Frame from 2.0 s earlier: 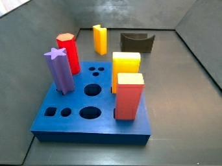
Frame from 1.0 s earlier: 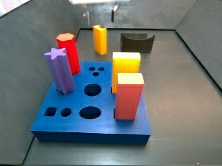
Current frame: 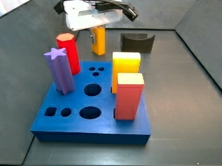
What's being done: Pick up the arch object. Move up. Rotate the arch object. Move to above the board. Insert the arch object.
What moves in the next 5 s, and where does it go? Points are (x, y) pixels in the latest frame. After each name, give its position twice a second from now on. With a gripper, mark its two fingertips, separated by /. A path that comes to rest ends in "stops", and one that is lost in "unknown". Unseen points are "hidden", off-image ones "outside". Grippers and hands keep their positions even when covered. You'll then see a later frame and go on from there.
yellow-orange arch peg: (99, 40) (99, 41) (99, 41) (99, 32) (96, 20) (91, 5) (88, 0) (88, 0) (88, 0) (88, 2) (89, 7)
gripper: (103, 42)/(92, 45) (102, 42)/(94, 45) (102, 43)/(94, 45) (102, 34)/(94, 37) (99, 22)/(90, 24) (95, 4)/(86, 5) outside outside outside outside (93, 4)/(82, 4)

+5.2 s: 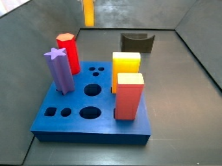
yellow-orange arch peg: (89, 9) (90, 22) (91, 29) (91, 36) stops
gripper: (94, 12)/(83, 11) (95, 26)/(85, 26) (95, 37)/(86, 37) (102, 32)/(80, 32) (101, 18)/(78, 18) (100, 20)/(79, 17) (97, 21)/(81, 16) (94, 22)/(85, 15) (90, 23)/(88, 15) (88, 24)/(90, 16) (89, 37)/(91, 28)

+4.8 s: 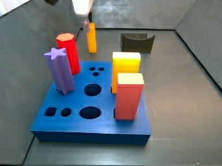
yellow-orange arch peg: (92, 38) (92, 38) (86, 33) (79, 19) (72, 7) (68, 0) hidden hidden hidden hidden hidden
gripper: (88, 32)/(90, 23) (90, 40)/(91, 35) (83, 34)/(85, 30) (76, 22)/(78, 18) (69, 5)/(71, 1) outside outside outside outside outside outside

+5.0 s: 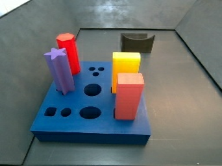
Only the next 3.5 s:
yellow-orange arch peg: hidden hidden (126, 20) (122, 39) (121, 49) (124, 50) (125, 54) (124, 56)
gripper: outside outside (135, 13)/(117, 13) (131, 40)/(115, 40) (129, 50)/(115, 49) (132, 52)/(118, 51) (133, 55)/(119, 55) (132, 58)/(118, 57)

